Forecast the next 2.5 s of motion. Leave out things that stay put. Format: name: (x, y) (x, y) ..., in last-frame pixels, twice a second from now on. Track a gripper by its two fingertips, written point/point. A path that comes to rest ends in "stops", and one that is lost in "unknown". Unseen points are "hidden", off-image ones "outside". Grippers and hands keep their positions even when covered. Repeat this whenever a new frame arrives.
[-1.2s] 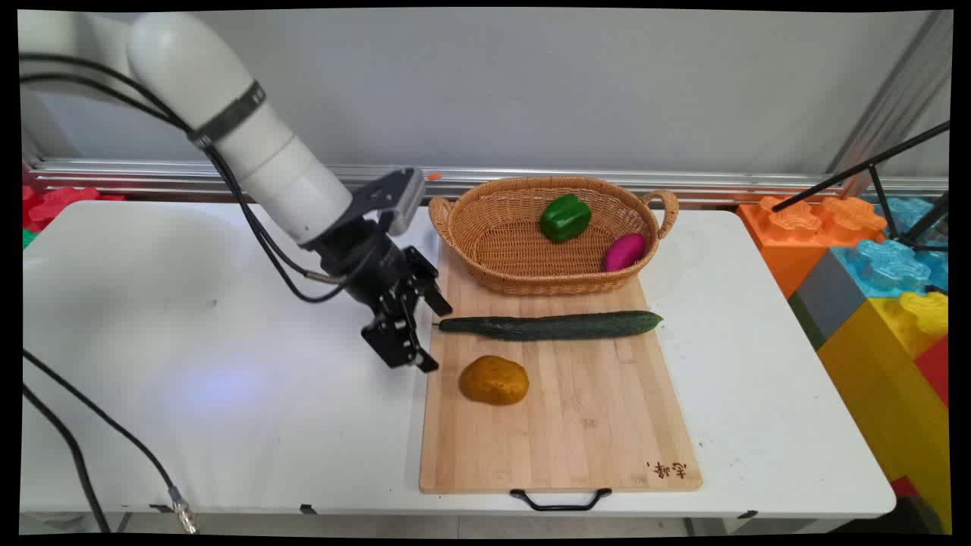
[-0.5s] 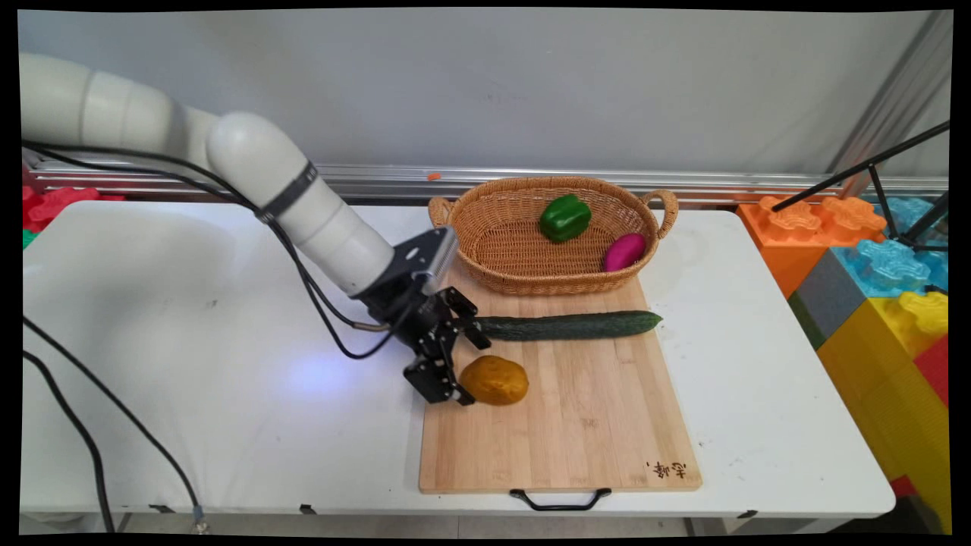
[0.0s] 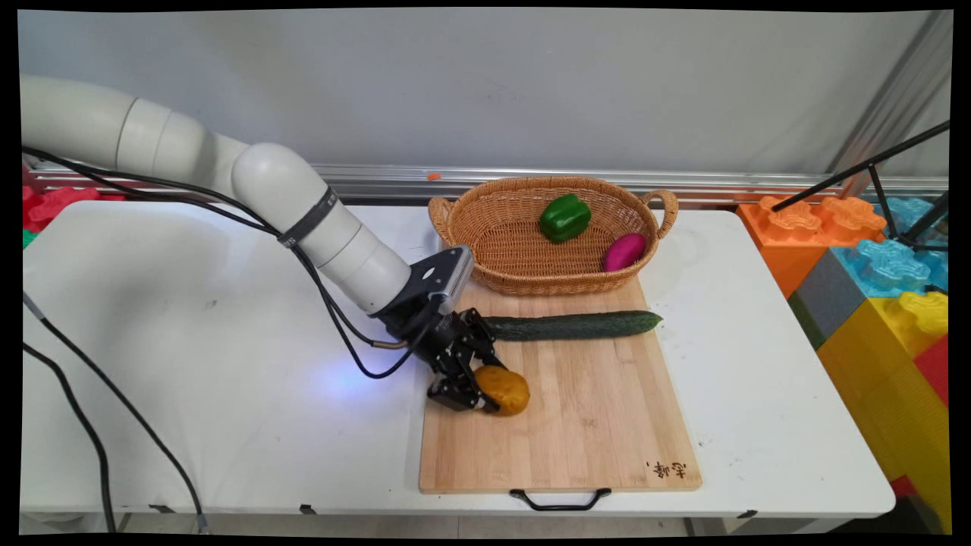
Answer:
yellow-brown potato: (498, 390) (528, 343) (549, 243) (525, 177) (503, 179) (502, 194)
black robot gripper: (496, 408)/(505, 373) (524, 362)/(530, 327) (549, 261)/(547, 229) (529, 193)/(522, 166) (507, 194)/(501, 171) (506, 210)/(500, 188)

